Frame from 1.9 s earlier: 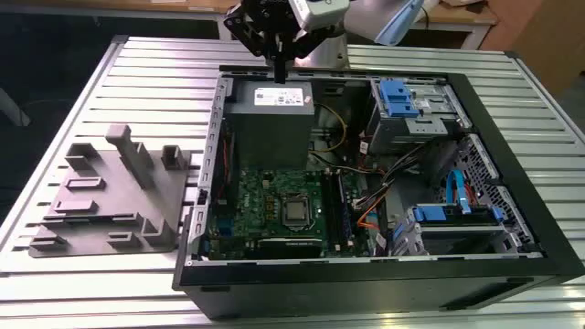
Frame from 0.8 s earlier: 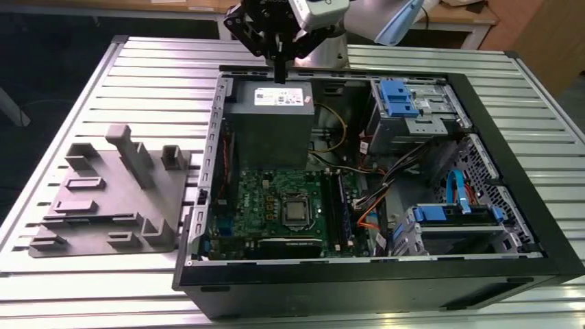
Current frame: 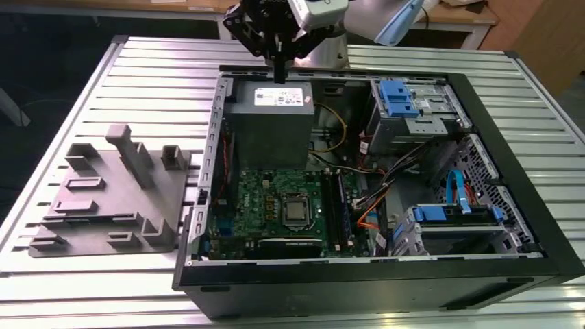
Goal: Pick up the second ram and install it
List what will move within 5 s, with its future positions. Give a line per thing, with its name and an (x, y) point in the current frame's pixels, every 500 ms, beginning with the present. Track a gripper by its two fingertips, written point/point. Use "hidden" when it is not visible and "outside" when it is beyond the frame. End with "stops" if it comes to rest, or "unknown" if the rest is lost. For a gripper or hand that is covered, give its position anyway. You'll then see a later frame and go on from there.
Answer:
gripper: (280, 85)/(280, 85) (276, 85)/(276, 85) (272, 85)/(272, 85) (265, 85)/(265, 85) (257, 85)/(257, 85) (248, 85)/(248, 85) (238, 85)/(238, 85) (228, 85)/(228, 85) (217, 85)/(217, 85) (205, 85)/(205, 85) (194, 85)/(194, 85)

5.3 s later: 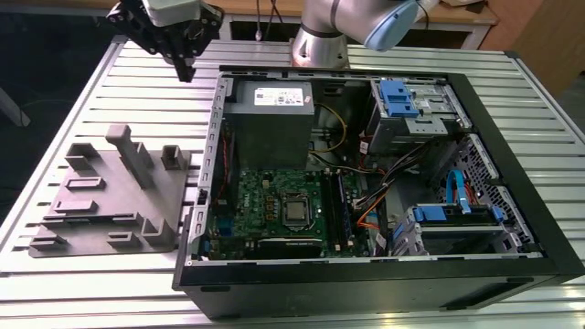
gripper: (189, 85)/(189, 85) (179, 85)/(179, 85) (173, 85)/(173, 85) (166, 86)/(166, 86) (158, 88)/(158, 88) (150, 91)/(150, 91) (141, 93)/(141, 93) (132, 97)/(132, 97) (125, 99)/(125, 99) (117, 101)/(117, 101) (109, 103)/(109, 103)

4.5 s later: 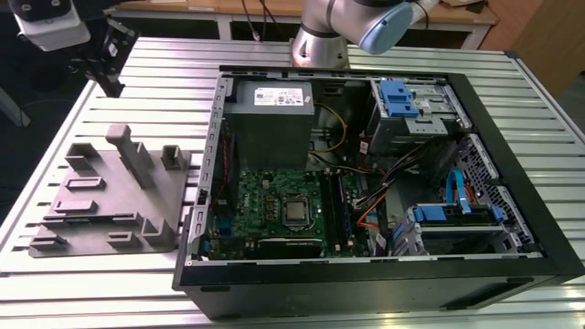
gripper: (117, 101)/(117, 101) (109, 103)/(109, 103) (100, 105)/(100, 105) (92, 108)/(92, 108) (84, 110)/(84, 110) (78, 114)/(78, 114) (73, 119)/(73, 119) (71, 124)/(71, 124) (71, 131)/(71, 131) (72, 137)/(72, 137) (71, 142)/(71, 142)

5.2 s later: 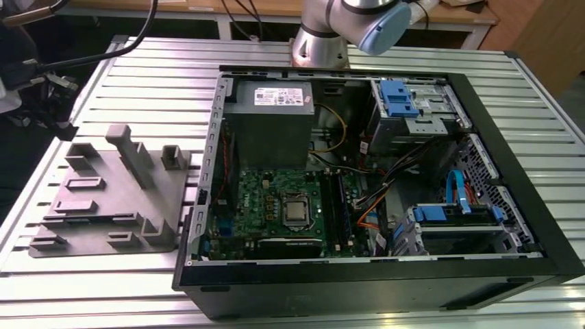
gripper: (71, 145)/(71, 145) (70, 149)/(70, 149) (69, 154)/(69, 154) (68, 161)/(68, 161) (68, 168)/(68, 168) (68, 173)/(68, 173) (69, 178)/(69, 178) stops

